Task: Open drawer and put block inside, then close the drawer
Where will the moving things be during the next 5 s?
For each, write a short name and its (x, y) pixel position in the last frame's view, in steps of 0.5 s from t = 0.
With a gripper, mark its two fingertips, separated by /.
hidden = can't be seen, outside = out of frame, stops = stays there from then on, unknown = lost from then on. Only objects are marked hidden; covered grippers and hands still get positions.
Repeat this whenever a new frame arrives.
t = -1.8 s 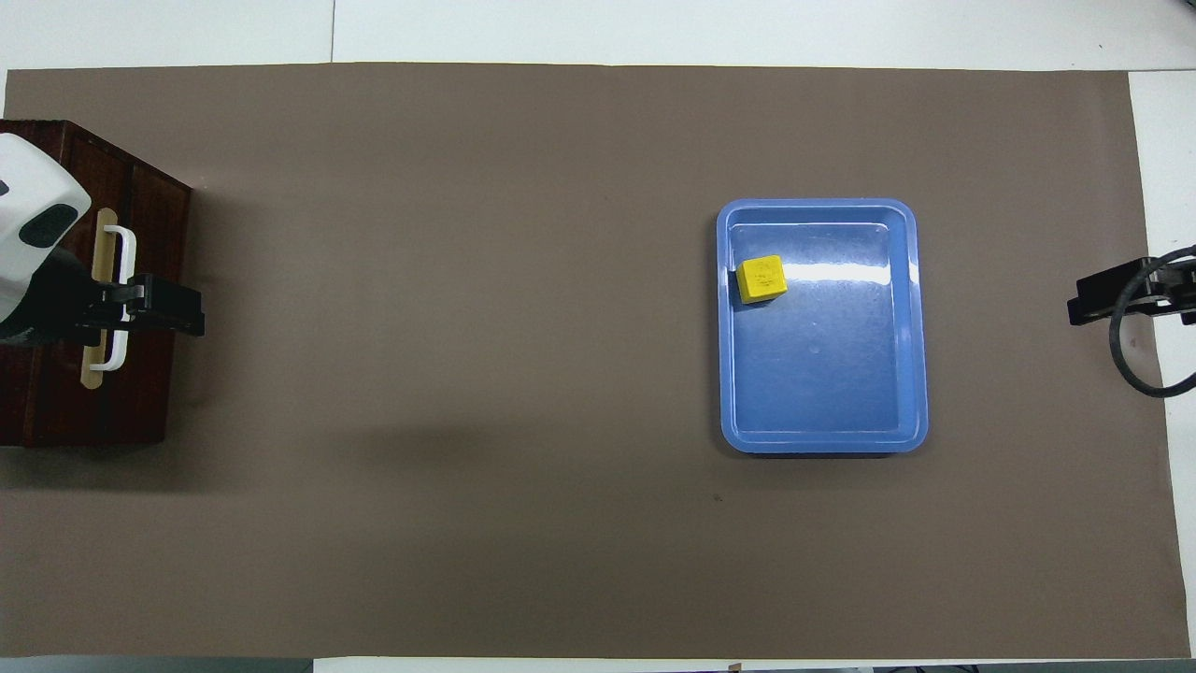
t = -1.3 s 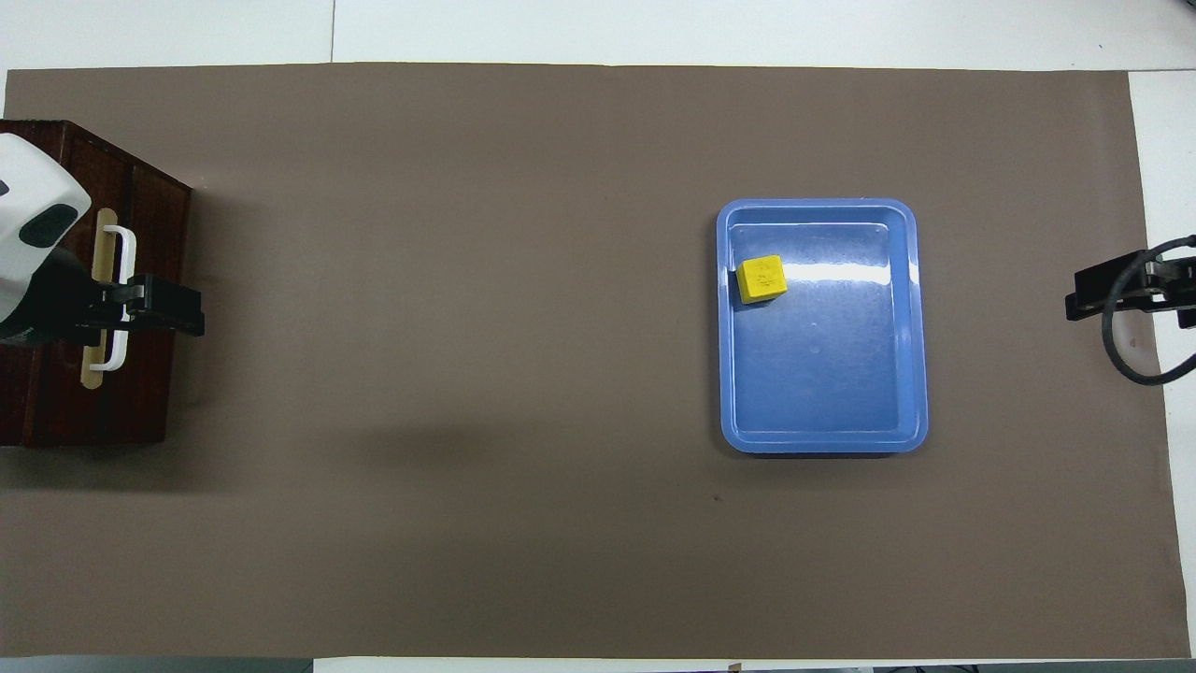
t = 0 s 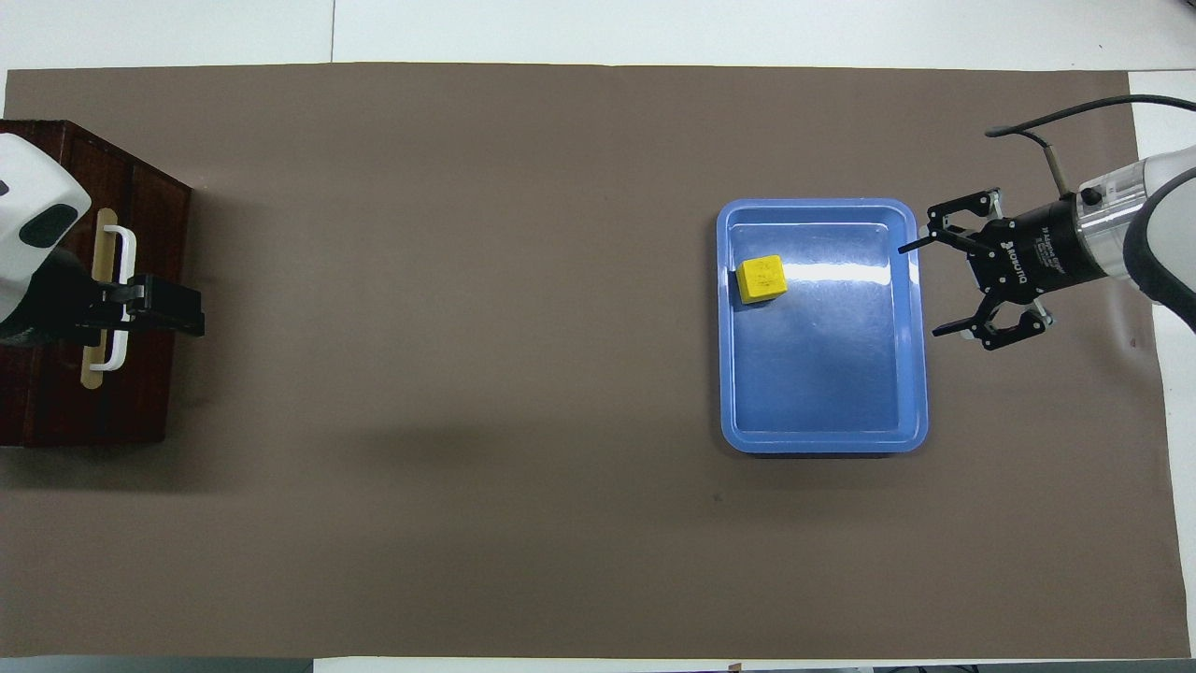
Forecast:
yellow block: (761, 279) (761, 279) (761, 279) (761, 279) (761, 279) (761, 279) (761, 279) (759, 273) (777, 259) (796, 245) (807, 250)
wooden drawer with white handle: (30, 288) (30, 288) (30, 288) (30, 288) (30, 288) (30, 288) (30, 288) (30, 288) (63, 287) (98, 286) (122, 286)
robot's left gripper: (192, 322)/(93, 332) (157, 300)/(51, 307) (143, 293)/(35, 287) (183, 289)/(88, 280) (193, 296)/(102, 284) (195, 302)/(107, 288) (196, 306)/(110, 290) (201, 307)/(115, 291) (226, 306)/(143, 287) (270, 307)/(191, 282) (308, 311)/(233, 283)
robot's right gripper: (896, 329)/(874, 254) (844, 311)/(828, 244) (812, 296)/(800, 229) (792, 287)/(779, 222) (784, 292)/(770, 229) (779, 295)/(764, 231) (778, 296)/(762, 235) (766, 288)/(758, 251) (770, 278)/(761, 239) (809, 267)/(797, 220) (823, 272)/(809, 220)

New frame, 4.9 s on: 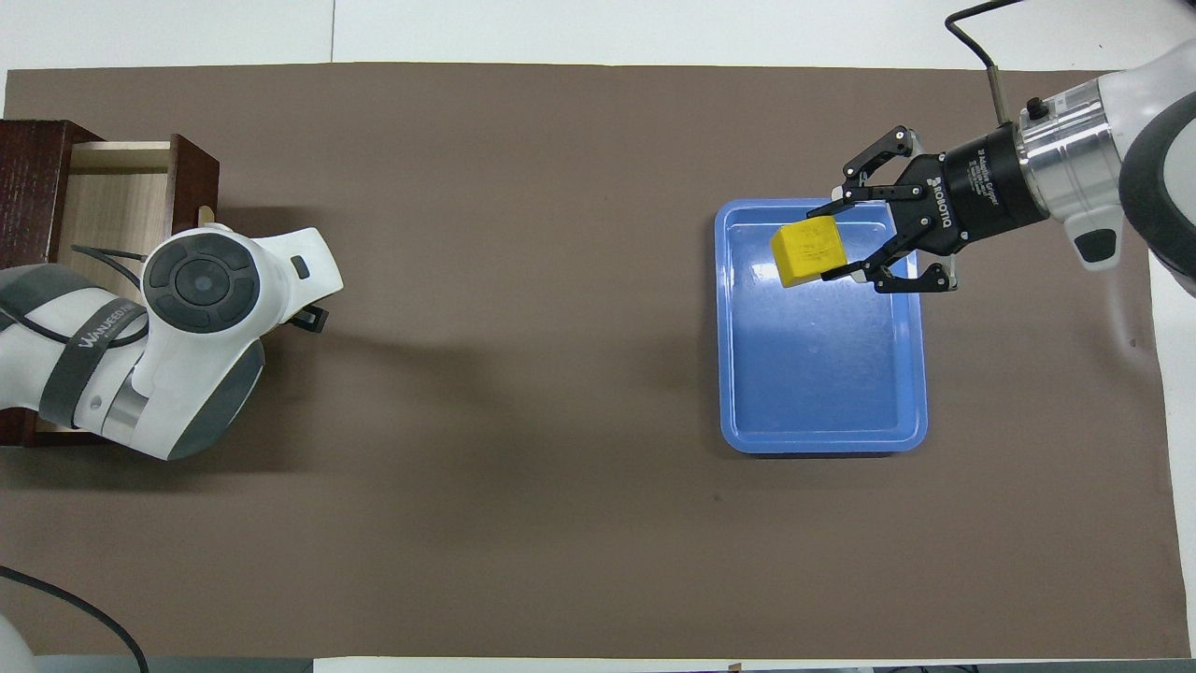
yellow block: (807, 250) (807, 250) (807, 250) (725, 256) (614, 260) (547, 258) (528, 256) stops
wooden drawer with white handle: (118, 286) (141, 286) stops
robot's left gripper: (301, 310)/(225, 283) (322, 313)/(247, 284) (330, 297)/(248, 274) (378, 257)/(291, 286) (456, 256)/(414, 342) (504, 242)/(503, 331) (487, 211)/(492, 298) (486, 206)/(494, 293) (499, 205)/(507, 292) (509, 204)/(517, 288) (513, 224)/(518, 276)
robot's right gripper: (823, 272)/(810, 220) (823, 273)/(808, 221) (823, 273)/(808, 221) (738, 272)/(726, 220) (629, 284)/(622, 234) (544, 283)/(543, 234) (536, 280)/(535, 231) stops

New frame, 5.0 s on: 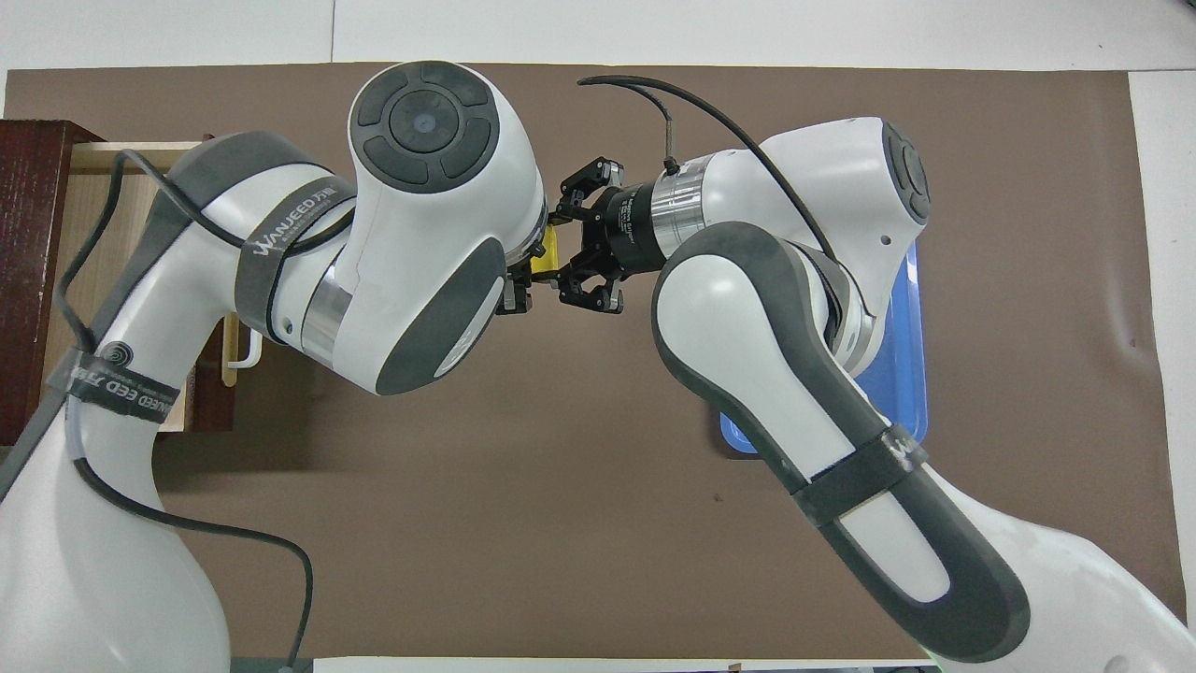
yellow block: (529, 252) (529, 252) (512, 252) (488, 252) (414, 230) (200, 223) (117, 242) (159, 274) (176, 288) stops
robot's left gripper: (513, 223)/(518, 276) (514, 225)/(518, 274) (514, 222)/(518, 272) (476, 226)/(479, 274) (342, 189)/(336, 238) (158, 196)/(143, 246) (106, 225)/(98, 272) (142, 253)/(141, 297) (169, 269)/(169, 313) (170, 268)/(169, 315) (147, 218)/(146, 299)
robot's right gripper: (538, 274)/(538, 225) (538, 274)/(539, 225) (539, 279)/(541, 219) (582, 267)/(589, 184) (816, 216)/(819, 126) (943, 254)/(915, 163) (1077, 289)/(1000, 231) (1173, 310)/(1069, 307) outside/(1123, 339) outside/(1094, 336) outside/(1104, 325)

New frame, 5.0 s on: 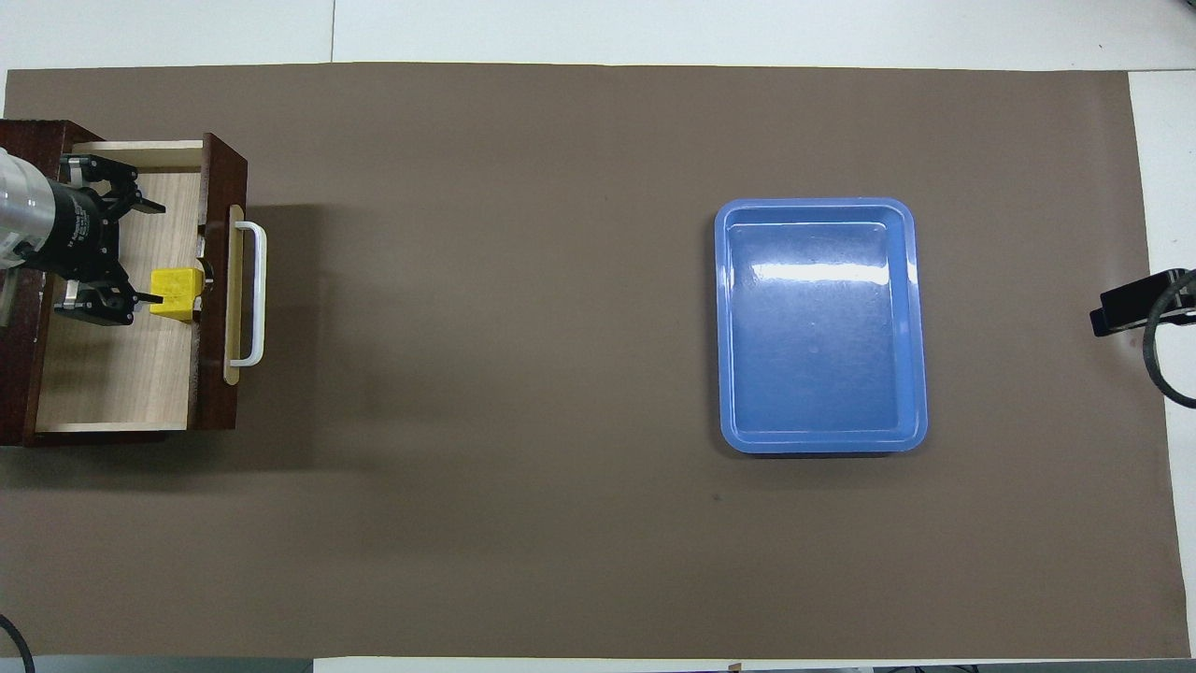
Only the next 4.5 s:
wooden drawer with white handle: (142, 286) (142, 286) (142, 286) (109, 287) (55, 288) (30, 288) stops
robot's left gripper: (148, 213)/(147, 296) (261, 243)/(246, 320) (241, 252)/(222, 326) (191, 246)/(174, 321) (119, 241)/(98, 316) (91, 233)/(67, 309) (115, 211)/(71, 290) (141, 273)/(48, 311) (171, 293)/(71, 314) (183, 289)/(83, 307)
robot's right gripper: outside/(1103, 323) outside/(1094, 321) (1194, 314)/(1089, 320) (1193, 314)/(1086, 320) stops

